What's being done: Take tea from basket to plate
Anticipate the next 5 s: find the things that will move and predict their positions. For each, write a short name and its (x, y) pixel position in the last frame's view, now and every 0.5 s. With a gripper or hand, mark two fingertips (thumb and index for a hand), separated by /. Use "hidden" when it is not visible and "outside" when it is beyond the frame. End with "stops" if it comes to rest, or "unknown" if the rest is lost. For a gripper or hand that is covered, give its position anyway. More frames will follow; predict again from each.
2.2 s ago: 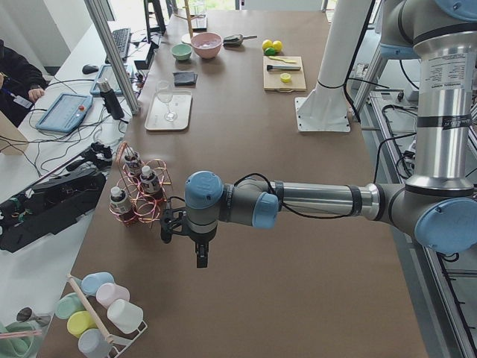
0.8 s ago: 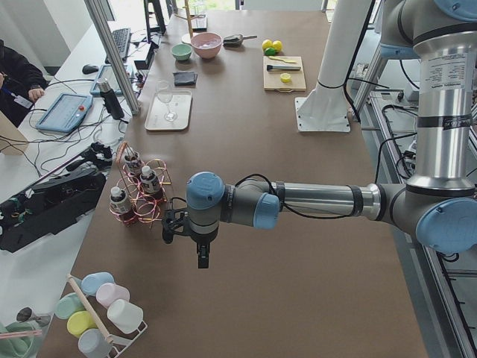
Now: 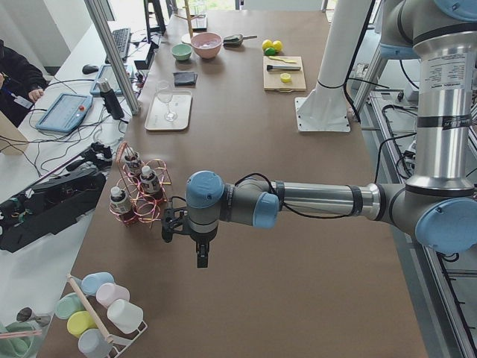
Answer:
person's hand: (31, 96)/(35, 101) (31, 96)/(35, 101) (31, 96)/(35, 101) (31, 96)/(35, 101) (31, 96)/(35, 101) (31, 96)/(35, 101) (30, 96)/(34, 101) (29, 95)/(33, 101) (5, 71)/(7, 76) outside outside
robot's left gripper: (202, 263)/(203, 235) (201, 262)/(202, 234) (200, 262)/(201, 234) (201, 263)/(202, 236) (201, 263)/(202, 235) (199, 259)/(201, 232) (195, 259)/(197, 232) (151, 239)/(162, 215) (114, 200)/(136, 183) (111, 171)/(137, 158) (108, 151)/(136, 141)

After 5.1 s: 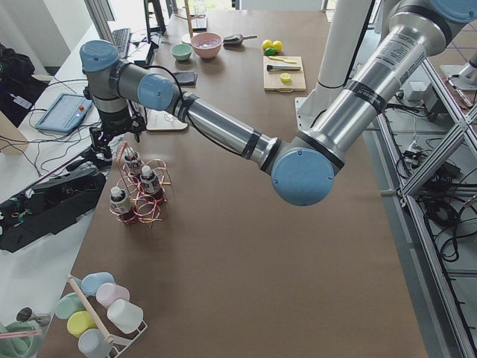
copper wire basket: (140, 190) (140, 190) (140, 190) (140, 190) (141, 187) (145, 174) (150, 159) (173, 138) (195, 119) (211, 106) (227, 94)
tea bottle: (134, 165) (134, 165) (134, 165) (134, 165) (135, 162) (136, 149) (139, 136) (158, 118) (178, 101) (198, 90) (218, 79)
tea bottle: (152, 185) (152, 185) (152, 185) (152, 185) (153, 182) (157, 168) (162, 153) (182, 132) (202, 113) (218, 102) (234, 90)
tea bottle: (123, 206) (123, 206) (123, 206) (123, 206) (124, 203) (130, 190) (137, 176) (163, 154) (187, 134) (200, 120) (214, 106)
person's hand: outside outside outside outside (2, 76)/(1, 82) (2, 71)/(2, 76) (1, 67)/(3, 72) outside outside outside outside
robot's left gripper: (105, 147)/(133, 138) (102, 141)/(130, 139) (100, 151)/(128, 151) (109, 155)/(133, 156) (116, 153)/(133, 154) (120, 145)/(127, 145) (129, 115)/(136, 115) (156, 86)/(162, 85) (185, 71)/(191, 71) (204, 60)/(209, 60) (221, 53)/(226, 54)
robot's right gripper: (234, 8)/(234, 2) (229, 16)/(230, 10) (226, 27)/(226, 20) (226, 36)/(224, 28) (225, 39)/(223, 30) stops

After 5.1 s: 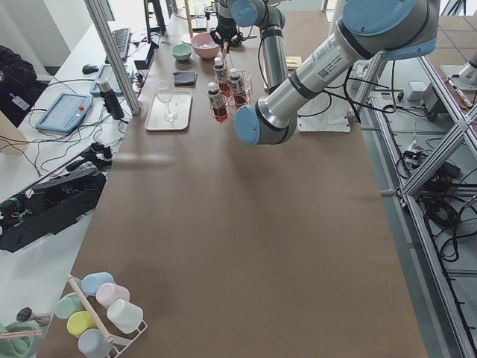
copper wire basket: (231, 91) (236, 92) stops
tea bottle: (222, 76) (226, 77) (230, 78) (229, 78) (228, 78) (229, 79) (229, 79) (228, 79) (228, 79) (227, 78) (223, 66)
tea bottle: (217, 103) (223, 104) (228, 104) stops
robot's right gripper: (228, 40)/(226, 32) (228, 40)/(229, 34) (218, 42)/(223, 38) (210, 47)/(220, 43) (215, 59)/(224, 54) (222, 66)/(229, 61) (222, 67)/(229, 62) (223, 66)/(228, 63) (221, 66)/(228, 62) (223, 67)/(227, 64) (220, 57)/(224, 55)

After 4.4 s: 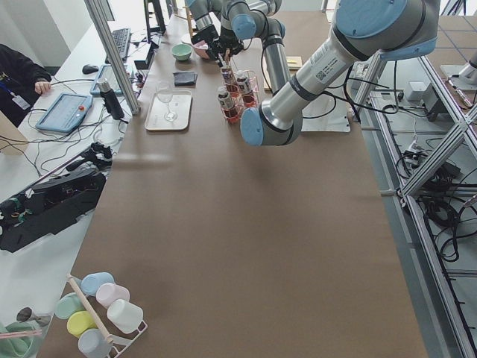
copper wire basket: (239, 94) (239, 94) (239, 95) (235, 93) (230, 91) (223, 92) (210, 107) (197, 122) (179, 139) (154, 158) (129, 177)
tea bottle: (228, 79) (223, 68) (218, 56) (201, 54) (185, 56) (181, 64) (180, 70) (179, 77) (179, 81) (179, 83) (179, 85)
tea bottle: (245, 89) (245, 89) (245, 89) (241, 89) (237, 88) (230, 89) (217, 103) (204, 117) (185, 134) (161, 153) (137, 172)
tea bottle: (227, 106) (228, 106) (228, 105) (223, 104) (217, 102) (210, 104) (197, 122) (184, 141) (164, 159) (136, 177) (108, 196)
robot's left gripper: (224, 60)/(228, 61) (224, 61)/(228, 62) (224, 63)/(228, 63) (222, 61)/(227, 61) (221, 55)/(226, 56) (216, 52)/(221, 53) (202, 59)/(207, 60) (177, 85)/(183, 85) (147, 106)/(154, 106) (112, 127)/(119, 127) (95, 139)/(102, 140)
robot's right gripper: (223, 67)/(227, 64) (221, 60)/(225, 58) (215, 34)/(220, 34) (193, 27)/(199, 27) (178, 39)/(184, 38) (176, 47)/(181, 46) (175, 54)/(179, 53) (174, 60)/(177, 58) (173, 65)/(176, 63) (174, 68)/(176, 66) (174, 70)/(178, 67)

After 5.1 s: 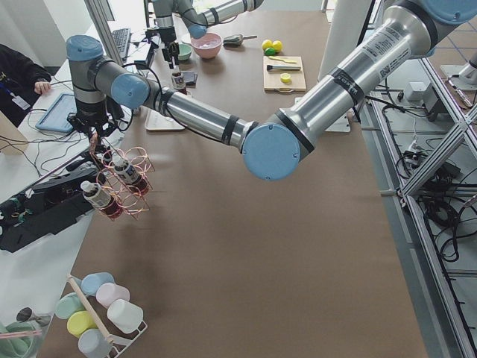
copper wire basket: (124, 181) (125, 183) (127, 186) (129, 187) (130, 186) stops
tea bottle: (131, 177) (133, 179) (135, 182) (136, 183) (139, 182) (141, 180) (142, 180) (142, 181) (142, 181) hidden hidden
person's hand: (37, 89)/(41, 94) (26, 86)/(29, 91) (15, 82)/(16, 88) (7, 78)/(7, 86) (6, 75)/(5, 82) (4, 72)/(3, 79) (10, 76)/(10, 83) (20, 84)/(22, 91) (30, 92)/(35, 99) stops
robot's left gripper: (93, 141)/(100, 143) (90, 147)/(97, 148) (95, 152)/(102, 153) (99, 153)/(105, 155) (104, 156)/(110, 158) (104, 154)/(112, 156) (95, 147)/(119, 153) (91, 140)/(119, 145) (97, 142)/(122, 132) (122, 192)/(132, 168) (147, 230)/(153, 204)
robot's right gripper: (173, 69)/(178, 66) (177, 61)/(183, 58) (198, 50)/(202, 46) (222, 36)/(223, 31) (241, 19)/(241, 12) (247, 10)/(248, 4) (248, 6)/outside (247, 5)/outside (244, 5)/outside stops

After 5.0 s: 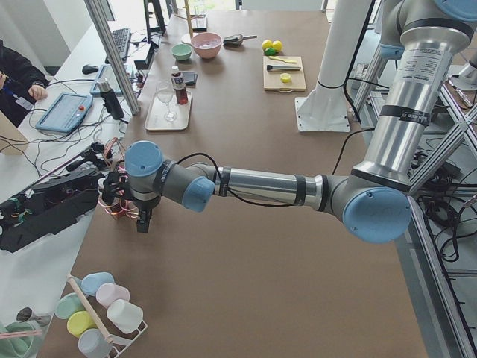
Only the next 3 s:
robot's left gripper: (147, 229)/(152, 203) (165, 238)/(168, 212) (188, 247)/(187, 221) (205, 265)/(204, 237) (207, 269)/(205, 240) (210, 273)/(208, 245) (207, 274)/(206, 246)

